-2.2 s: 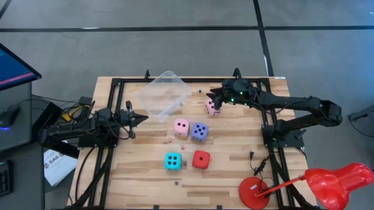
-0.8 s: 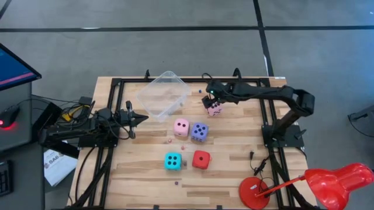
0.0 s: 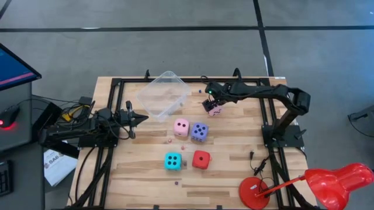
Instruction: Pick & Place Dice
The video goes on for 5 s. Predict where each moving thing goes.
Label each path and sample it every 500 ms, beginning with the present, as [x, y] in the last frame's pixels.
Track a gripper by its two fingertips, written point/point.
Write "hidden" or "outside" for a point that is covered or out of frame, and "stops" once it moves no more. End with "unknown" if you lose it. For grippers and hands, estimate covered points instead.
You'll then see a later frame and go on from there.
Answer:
large pink die: [214, 107] [214, 107] [214, 107] [214, 107] [213, 107] [209, 101] [203, 90] [197, 80] [176, 81] [171, 86] [169, 93]
robot's right gripper: [207, 104]/[219, 98] [207, 106]/[219, 99] [208, 108]/[219, 101] [208, 108]/[219, 101] [207, 108]/[218, 101] [206, 108]/[217, 101] [205, 103]/[215, 97] [194, 83]/[203, 74] [175, 85]/[182, 74] [170, 90]/[176, 79] [169, 94]/[177, 81]

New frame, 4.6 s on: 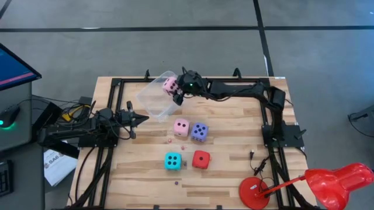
large pink die: [171, 86] [168, 95] [168, 98] [171, 98] [174, 98] stops
robot's right gripper: [170, 91]/[177, 80] [169, 92]/[177, 81] [170, 90]/[178, 77] [190, 94]/[196, 80] [204, 102]/[211, 89] [203, 104]/[210, 92] [197, 104]/[207, 97] [197, 92]/[208, 87] [197, 90]/[208, 86] [195, 87]/[205, 82] [196, 89]/[205, 84]

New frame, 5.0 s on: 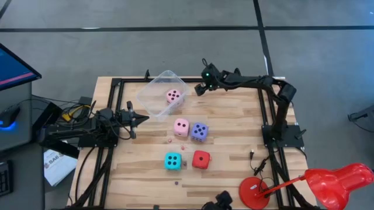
robot's right gripper: [196, 89]/[205, 84] [195, 92]/[203, 87] [195, 94]/[202, 89] [198, 94]/[201, 87] [200, 95]/[200, 86] [199, 95]/[200, 87] [199, 95]/[200, 87] [200, 96]/[200, 88] [200, 95]/[200, 89] [201, 94]/[201, 92] [200, 91]/[200, 91]

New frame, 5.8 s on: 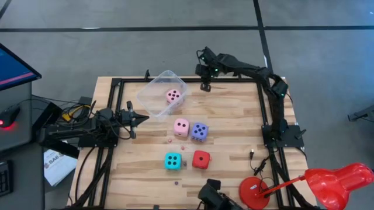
robot's left gripper: [149, 117]/[149, 117] [149, 117]/[149, 117] [146, 120]/[146, 120] [142, 117]/[142, 117] [142, 117]/[142, 117] [142, 117]/[142, 117] [142, 117]/[142, 117] [141, 116]/[141, 116] [141, 116]/[141, 116] [148, 106]/[148, 106] [157, 96]/[157, 96]
robot's right gripper: [200, 81]/[200, 81] [197, 87]/[197, 87] [200, 96]/[200, 95] [200, 97]/[200, 96] [200, 98]/[200, 97] [200, 98]/[200, 98] [202, 100]/[202, 99] [203, 94]/[203, 94] [209, 92]/[210, 91] [222, 89]/[222, 88] [219, 88]/[219, 88]

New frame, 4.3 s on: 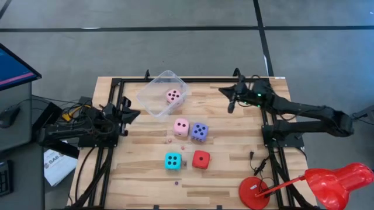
large pink die: [174, 97] [174, 97] [174, 97] [173, 97] [165, 98] [157, 98] stops
clear plastic container: [164, 96] [164, 96] [164, 96] [162, 96] [154, 96] [146, 96] stops
robot's left gripper: [142, 111]/[142, 111] [154, 100]/[154, 100] [156, 91]/[156, 91] [147, 94]/[147, 94] [133, 92]/[133, 92] [121, 91]/[121, 91] [138, 87]/[138, 87] [153, 99]/[153, 99] [160, 111]/[160, 111] [154, 112]/[154, 112] [150, 116]/[150, 116]

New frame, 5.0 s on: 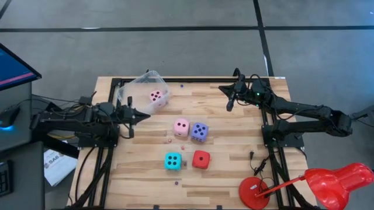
robot's right gripper: [218, 87]/[219, 87] [218, 87]/[219, 87] [218, 87]/[219, 87] [218, 85]/[218, 85] [202, 89]/[202, 89] [189, 83]/[189, 83] [186, 79]/[186, 79] stops

